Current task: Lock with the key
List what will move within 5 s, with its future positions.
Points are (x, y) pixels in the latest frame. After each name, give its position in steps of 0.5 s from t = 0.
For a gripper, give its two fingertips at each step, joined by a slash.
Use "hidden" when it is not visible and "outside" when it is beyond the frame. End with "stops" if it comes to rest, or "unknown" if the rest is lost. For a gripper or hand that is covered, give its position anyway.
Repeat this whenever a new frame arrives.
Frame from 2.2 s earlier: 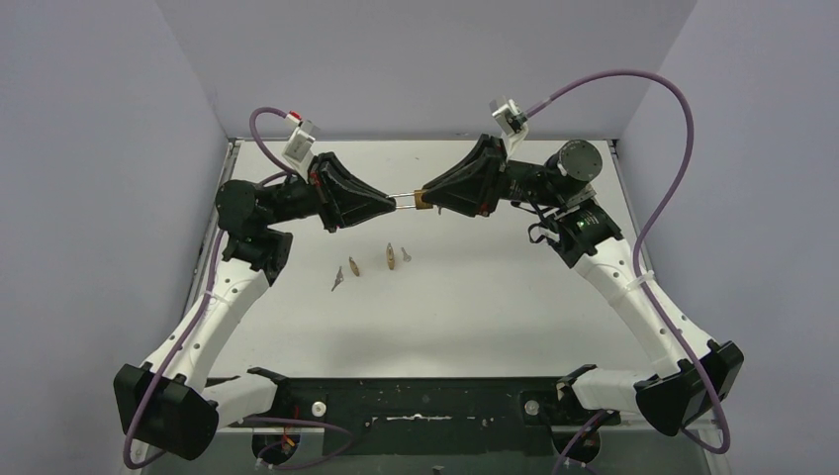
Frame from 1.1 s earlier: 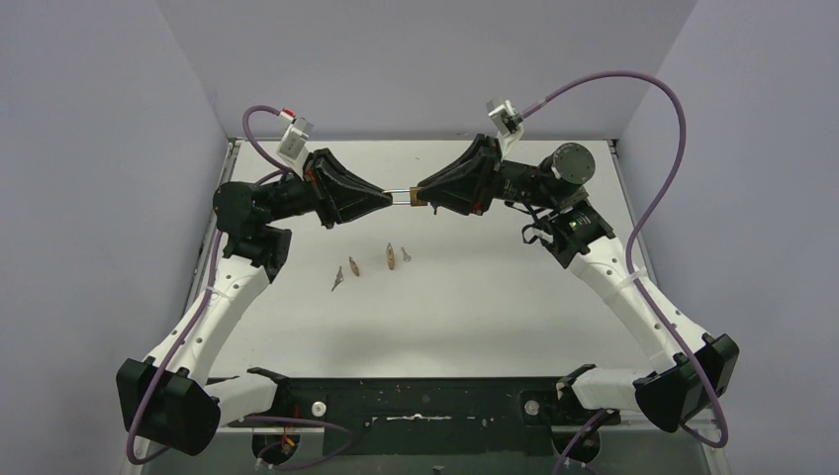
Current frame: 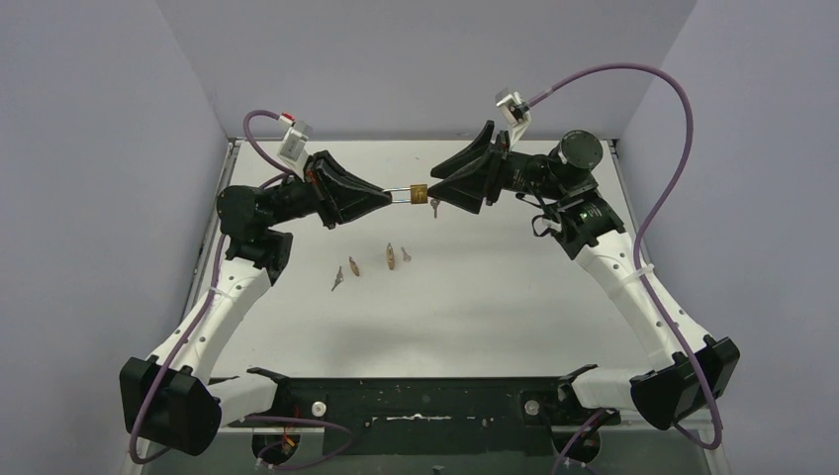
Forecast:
brass long-shackle padlock: (408, 194) (405, 192) (405, 192) (406, 192) (406, 192) (406, 192) (406, 194) (395, 188) (399, 197) (395, 223) (356, 223)
small silver keys on ring: (431, 202) (430, 193) (429, 193) (429, 197) (430, 197) (429, 198) (427, 204) (440, 198) (453, 191) (470, 199) (431, 231)
robot's left gripper: (391, 196)/(391, 196) (388, 193)/(388, 193) (388, 193)/(388, 193) (388, 193)/(388, 193) (390, 191)/(390, 191) (390, 191)/(390, 191) (388, 190)/(388, 190) (377, 182)/(377, 182) (385, 195)/(385, 195) (387, 220)/(387, 220) (351, 217)/(351, 217)
robot's right gripper: (428, 189)/(431, 173) (432, 192)/(434, 180) (433, 190)/(434, 184) (433, 186)/(433, 182) (431, 190)/(431, 186) (430, 190)/(430, 189) (431, 194)/(431, 194) (444, 186)/(444, 186) (458, 183)/(458, 183) (475, 192)/(475, 192) (432, 222)/(432, 222)

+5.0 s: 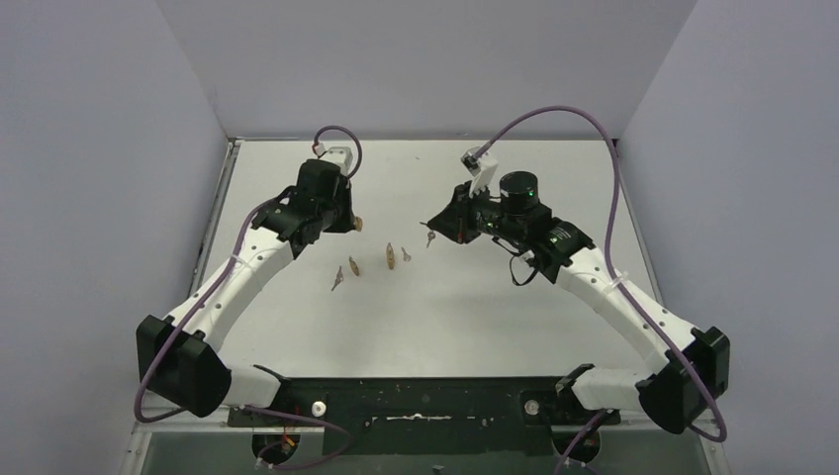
small silver keys on ring: (429, 232) (384, 230) (374, 227) (376, 226) (379, 229) stops
robot's left gripper: (351, 217)/(351, 217) (344, 222)/(344, 222) (352, 226)/(352, 226) (358, 225)/(358, 225) (362, 220)/(362, 220) (362, 218)/(367, 217) (354, 220)/(376, 216) (353, 205)/(378, 201) (329, 190)/(356, 184) (300, 189)/(329, 183) (286, 203)/(318, 203)
robot's right gripper: (431, 222)/(431, 222) (386, 221)/(386, 221) (375, 223)/(375, 223) (380, 224)/(380, 224) (379, 221)/(379, 221) (380, 222)/(386, 222) (386, 215)/(398, 216) (394, 190)/(410, 190) (435, 167)/(462, 167) (482, 175)/(515, 177) (536, 188)/(577, 200)

